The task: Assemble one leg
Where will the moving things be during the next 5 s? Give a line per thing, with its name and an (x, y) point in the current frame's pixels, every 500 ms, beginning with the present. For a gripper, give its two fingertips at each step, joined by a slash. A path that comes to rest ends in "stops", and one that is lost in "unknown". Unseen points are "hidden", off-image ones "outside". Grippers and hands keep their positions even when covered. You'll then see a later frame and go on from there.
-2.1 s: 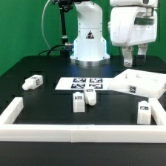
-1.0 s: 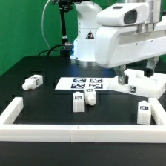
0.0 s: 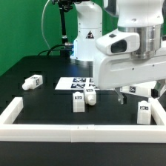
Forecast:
white table leg with tags: (144, 113) (144, 113) (144, 113) (144, 113) (141, 113) (136, 113) (135, 112) stops
gripper: (126, 103)/(152, 98) (129, 105)/(155, 100) (126, 114)/(153, 110) (124, 119)/(151, 114) (123, 120)/(149, 116) (134, 118)/(138, 118) (136, 118)/(136, 118) (128, 112)/(138, 111) (120, 110)/(148, 109) (119, 111)/(147, 111) (115, 113)/(142, 116)

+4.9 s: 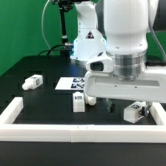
white table leg with tags: (135, 112) (133, 112) (129, 108) (118, 98) (102, 91) (69, 86) (60, 91) (52, 97) (47, 101) stops
gripper: (114, 112)/(141, 115) (119, 114)/(140, 116) (123, 115)/(136, 116) (98, 96)/(111, 96) (100, 97)/(113, 97) (58, 92)/(71, 90) (36, 103)/(48, 101) (31, 104)/(51, 101) (58, 88)/(83, 86) (75, 81)/(99, 80) (104, 73)/(127, 72)

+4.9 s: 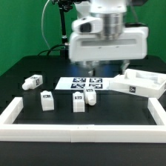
white table leg with tags: (90, 95) (90, 95) (90, 95) (90, 95) (90, 95) (90, 95) (90, 95) (90, 95) (90, 95) (88, 96) (85, 96)
white square tabletop: (140, 83) (140, 83) (140, 83) (140, 83) (140, 83) (140, 83) (141, 83) (142, 84) (135, 87) (127, 89) (120, 91)
gripper: (96, 75)/(119, 74) (108, 72)/(129, 70) (106, 74)/(127, 75) (107, 74)/(128, 76) (109, 74)/(128, 76) (108, 80)/(127, 83) (113, 81)/(125, 83) (118, 81)/(120, 82) (103, 87)/(105, 87) (103, 88)/(104, 88) (94, 92)/(95, 92)

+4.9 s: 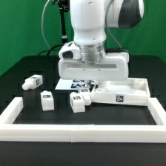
white table leg with tags: (77, 102) (77, 102) (75, 103) (71, 104) (66, 105) stops
white table leg with tags: (85, 96) (83, 96) (81, 96) (75, 97) (70, 98) stops
white square tabletop: (120, 91) (121, 92) (121, 94) (120, 98) (119, 103) (120, 106) (123, 112) (124, 114) (124, 115) stops
gripper: (93, 91)/(95, 91) (96, 94)/(98, 94) (87, 94)/(89, 94) (84, 100)/(86, 100) (87, 104)/(89, 104) (87, 110)/(89, 110) (87, 114)/(89, 114) (87, 116)/(90, 116) (87, 117)/(89, 117) (80, 117)/(96, 117) (72, 104)/(99, 103)

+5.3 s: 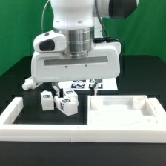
white table leg with tags: (66, 105) (66, 105) (66, 105) (66, 105) (65, 106) (68, 101) (82, 89) (95, 83) (96, 83) (101, 81) (103, 85)
gripper: (63, 97)/(89, 95) (58, 100)/(84, 98) (49, 104)/(74, 101) (52, 106)/(76, 103) (52, 108)/(72, 105) (57, 107)/(68, 105) (73, 90)/(84, 89) (88, 85)/(99, 85) (89, 82)/(99, 82) (99, 81)/(108, 81) (100, 84)/(109, 84)

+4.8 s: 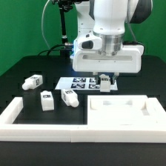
white table leg with tags: (105, 83) (100, 88) (100, 88) (100, 88) (100, 88) (100, 88) (100, 88) (100, 86) (101, 82) (105, 79) (116, 81)
gripper: (100, 84)/(109, 84) (96, 84)/(113, 84) (94, 84)/(115, 84) (99, 84)/(119, 82) (96, 84)/(115, 81) (93, 89)/(112, 85) (95, 90)/(114, 87) (93, 91)/(112, 88) (98, 90)/(107, 88) (103, 77)/(112, 76) (102, 70)/(113, 69)

